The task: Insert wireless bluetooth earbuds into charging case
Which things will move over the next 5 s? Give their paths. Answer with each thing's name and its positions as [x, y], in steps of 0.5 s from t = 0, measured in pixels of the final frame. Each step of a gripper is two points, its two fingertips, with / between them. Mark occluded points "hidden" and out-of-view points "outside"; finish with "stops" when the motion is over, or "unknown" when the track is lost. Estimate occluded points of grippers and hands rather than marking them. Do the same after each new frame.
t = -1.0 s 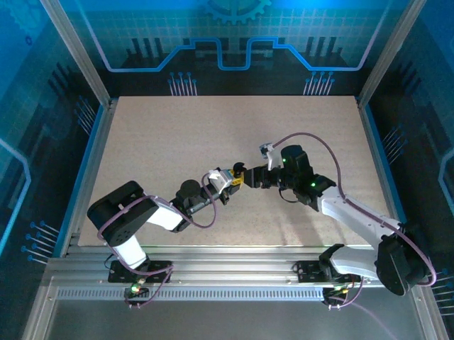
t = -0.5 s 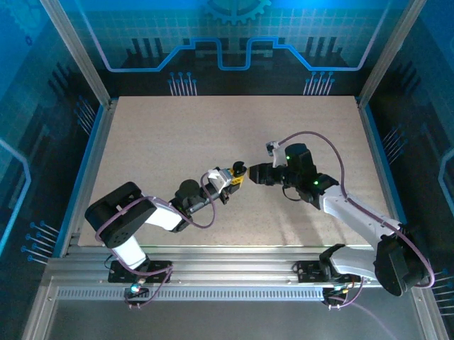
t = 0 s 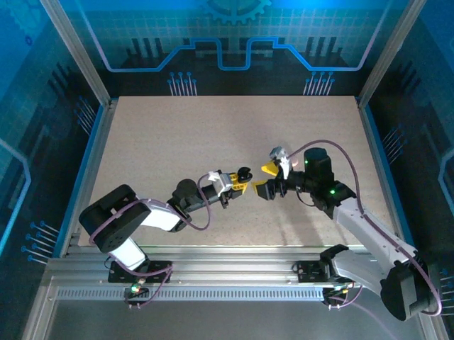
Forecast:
black earbud charging case: [245, 175] [247, 179] [248, 183] [248, 185] [248, 185] [249, 184] [256, 176] [264, 169] [270, 163] stops
robot's left gripper: [246, 179]/[247, 182] [249, 185]/[250, 189] [250, 185]/[251, 190] [250, 186]/[251, 190] [250, 186]/[251, 190] [250, 186]/[251, 190] [243, 173]/[251, 191] [223, 162]/[240, 178] [217, 162]/[235, 175] [215, 166]/[233, 178] [214, 168]/[232, 180]
robot's right gripper: [254, 183]/[263, 169] [255, 196]/[260, 178] [250, 193]/[252, 176] [258, 192]/[260, 176] [254, 188]/[254, 176] [252, 185]/[252, 181] [263, 174]/[263, 170] [272, 160]/[273, 158] stops

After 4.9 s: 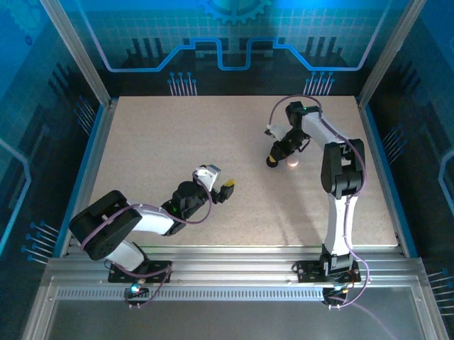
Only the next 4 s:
robot's left gripper: [214, 168]/[232, 180] [215, 167]/[233, 180] [215, 167]/[233, 180] [210, 163]/[229, 175] [167, 156]/[192, 159] [135, 168]/[161, 165] [140, 164]/[165, 162] [141, 159]/[165, 158] [142, 160]/[166, 158]
robot's right gripper: [274, 160]/[276, 159] [274, 161]/[278, 160] [275, 160]/[282, 158] [277, 158]/[285, 156] [288, 169]/[301, 166] [296, 169]/[319, 167] [308, 166]/[333, 166] [297, 163]/[321, 161] [291, 160]/[314, 156]

